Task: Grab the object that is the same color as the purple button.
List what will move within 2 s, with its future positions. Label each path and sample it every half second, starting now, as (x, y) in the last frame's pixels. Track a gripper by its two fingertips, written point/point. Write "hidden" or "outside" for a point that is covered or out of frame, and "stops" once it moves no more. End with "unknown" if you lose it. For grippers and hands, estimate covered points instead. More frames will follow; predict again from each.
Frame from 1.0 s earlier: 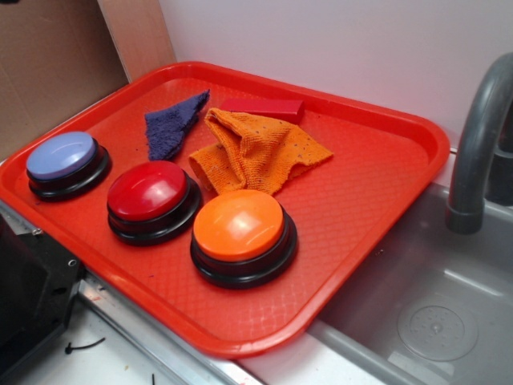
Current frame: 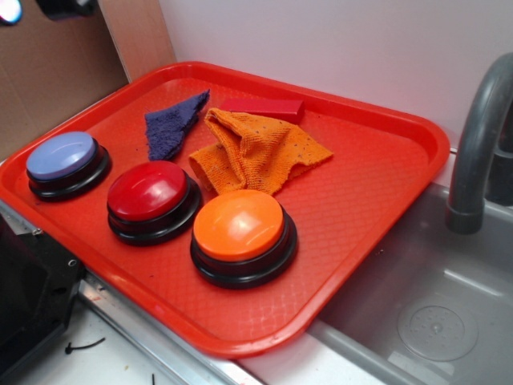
robot's right gripper: (27, 25)/(89, 19) (98, 76)/(157, 71) (146, 122)/(200, 112) (169, 140)/(218, 131) (171, 138)/(202, 132)

